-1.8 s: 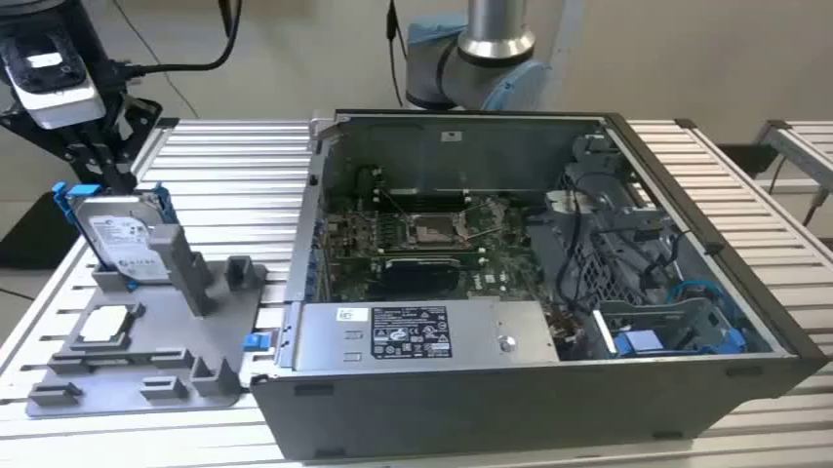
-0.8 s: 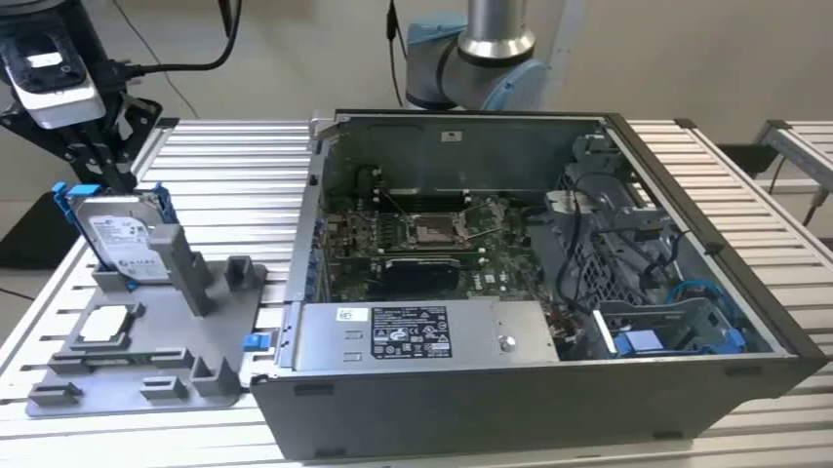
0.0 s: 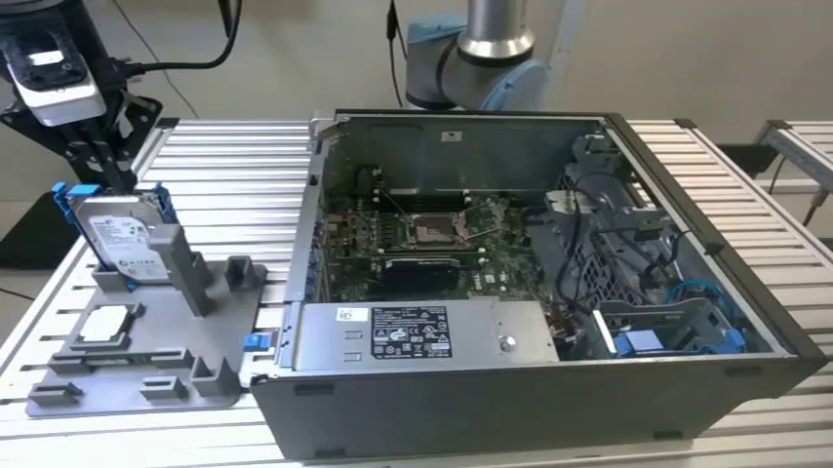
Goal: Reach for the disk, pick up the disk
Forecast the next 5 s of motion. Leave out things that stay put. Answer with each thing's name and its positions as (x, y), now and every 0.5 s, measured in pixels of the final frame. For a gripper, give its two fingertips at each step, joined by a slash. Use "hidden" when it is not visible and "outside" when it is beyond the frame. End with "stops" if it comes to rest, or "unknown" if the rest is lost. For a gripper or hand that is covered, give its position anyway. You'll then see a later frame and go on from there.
gripper: (128, 186)/(128, 186) (118, 181)/(118, 181) (104, 178)/(104, 178) (90, 178)/(90, 178) (80, 177)/(80, 177) stops

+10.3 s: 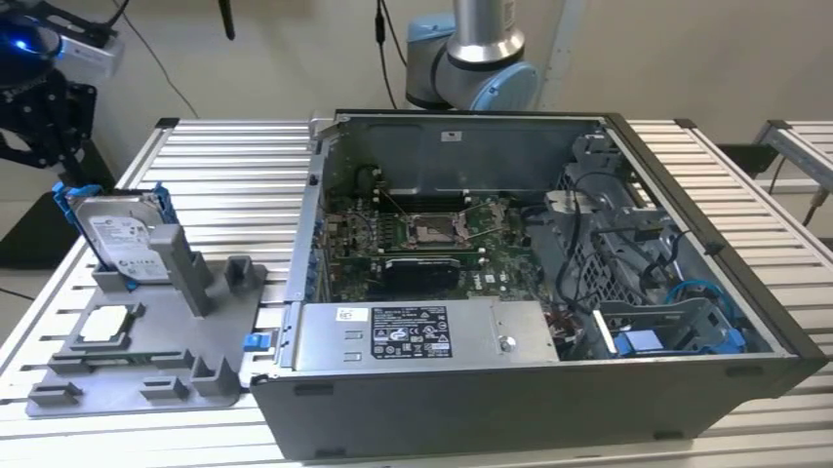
gripper: (80, 187)/(80, 187) (80, 188)/(80, 188) (98, 161)/(50, 201) (102, 156)/(44, 204) (103, 158)/(48, 206) (104, 162)/(54, 211) (105, 167)/(60, 216) (107, 173)/(65, 222) (110, 179)/(71, 228) (113, 185)/(76, 234) (115, 190)/(82, 240)

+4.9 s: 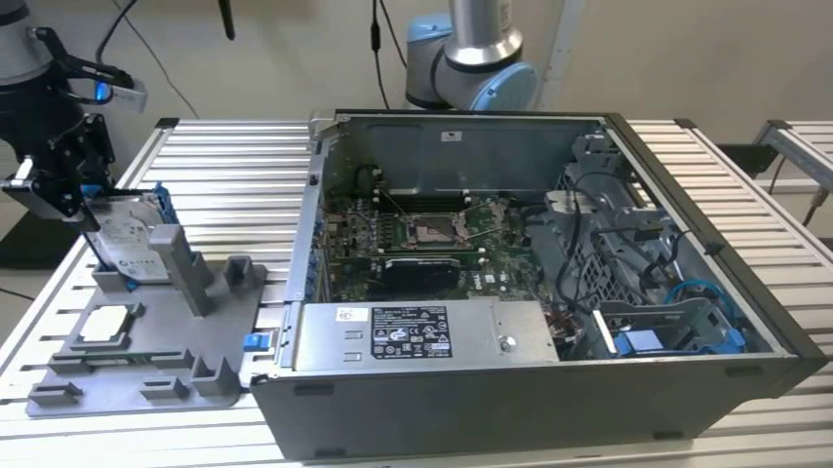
hard disk in blue caddy: (128, 237) (128, 237) (128, 237) (128, 236) (128, 236) (126, 231) (124, 225) (119, 216) (113, 203) (105, 189) (99, 175)
gripper: (115, 189)/(81, 239) (117, 193)/(86, 243) (119, 198)/(90, 248) (122, 204)/(95, 254) (117, 231)/(113, 240) (116, 236)/(116, 236) (109, 225)/(109, 225) (104, 217)/(104, 217) (94, 203)/(94, 203) (86, 189)/(86, 189) (75, 173)/(75, 173)

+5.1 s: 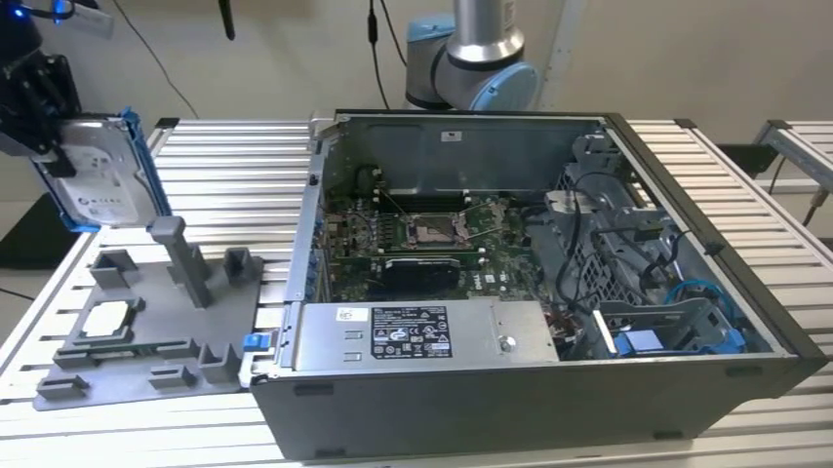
hard disk in blue caddy: (98, 172) (91, 155) (86, 142) (86, 135) (82, 123) (74, 108) (64, 89) (53, 67) (43, 47) (41, 39) (44, 39)
gripper: (73, 170)/(73, 170) (61, 152)/(61, 152) (54, 140)/(54, 140) (58, 136)/(58, 136) (54, 126)/(54, 126) (44, 109)/(44, 109) (30, 87)/(30, 87) (15, 63)/(15, 63) outside stops

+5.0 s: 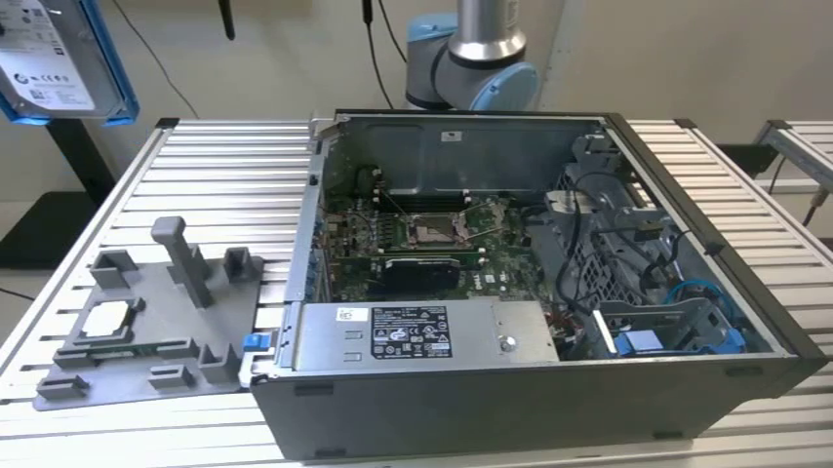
hard disk in blue caddy: (44, 39) (59, 39) (73, 39) (84, 39) (95, 39) (104, 39) (114, 39) (122, 39) (132, 39) (144, 39) (160, 39)
gripper: (2, 32)/(2, 32) (19, 32)/(19, 32) (32, 32)/(32, 32) (45, 32)/(45, 32) (58, 32)/(58, 32) (69, 32)/(69, 32) (79, 32)/(79, 32) (89, 32)/(89, 32) (99, 32)/(99, 32) (110, 32)/(110, 32) (128, 32)/(128, 32)

